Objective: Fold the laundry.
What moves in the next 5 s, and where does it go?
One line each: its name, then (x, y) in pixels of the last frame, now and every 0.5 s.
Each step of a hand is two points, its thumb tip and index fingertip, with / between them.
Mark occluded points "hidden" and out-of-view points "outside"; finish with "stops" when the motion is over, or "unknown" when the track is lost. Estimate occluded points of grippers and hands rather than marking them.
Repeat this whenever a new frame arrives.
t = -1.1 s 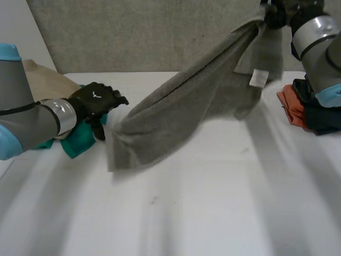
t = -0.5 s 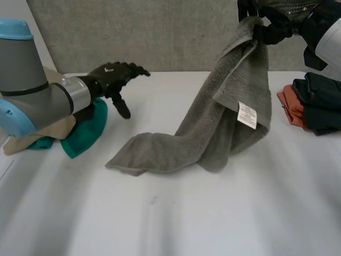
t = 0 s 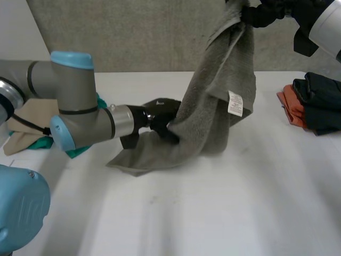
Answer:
grey towel: (202, 107) (198, 79) (170, 138) (166, 140) (166, 140) (153, 134) (143, 123) (147, 91) (141, 100) (166, 108) (176, 114)
left black-gloved robot hand: (177, 141)/(191, 118) (126, 71)/(131, 54) (124, 157)/(135, 127) (112, 128)/(133, 94) (127, 138)/(141, 127) (99, 112)/(112, 102) (82, 80)/(93, 70) (106, 19)/(116, 10) (67, 37)/(74, 30) (83, 61)/(90, 55) (89, 87)/(98, 78)
right black-gloved robot hand: (244, 15)/(232, 5) (250, 50)/(241, 35) (232, 164)/(213, 128) (241, 169)/(231, 135) (238, 156)/(231, 140) (234, 158)/(223, 129) (220, 159)/(211, 122) (169, 154)/(178, 124) (241, 99)/(242, 84) (277, 67)/(270, 57) (281, 88)/(273, 78)

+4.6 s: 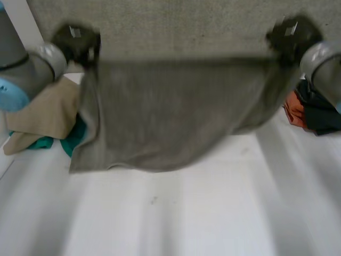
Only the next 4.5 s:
grey towel: (173, 109) (176, 115) (179, 122) (183, 120) (187, 105) (191, 91) (183, 88) (181, 97) (184, 112) (186, 121)
left black-gloved robot hand: (88, 66)/(96, 60) (90, 93)/(98, 82) (91, 120)/(100, 104) (87, 123)/(96, 106) (74, 89)/(82, 76) (61, 56)/(68, 47) (71, 75)/(77, 67) (77, 98)/(82, 91) (75, 115)/(81, 109) (75, 126)/(80, 119)
right black-gloved robot hand: (282, 62)/(274, 52) (280, 94)/(272, 84) (278, 127)/(271, 115) (283, 130)/(276, 118) (299, 90)/(292, 79) (314, 50)/(308, 39) (292, 79)/(285, 70) (280, 113)/(272, 105) (281, 139)/(272, 130) (281, 155)/(272, 145)

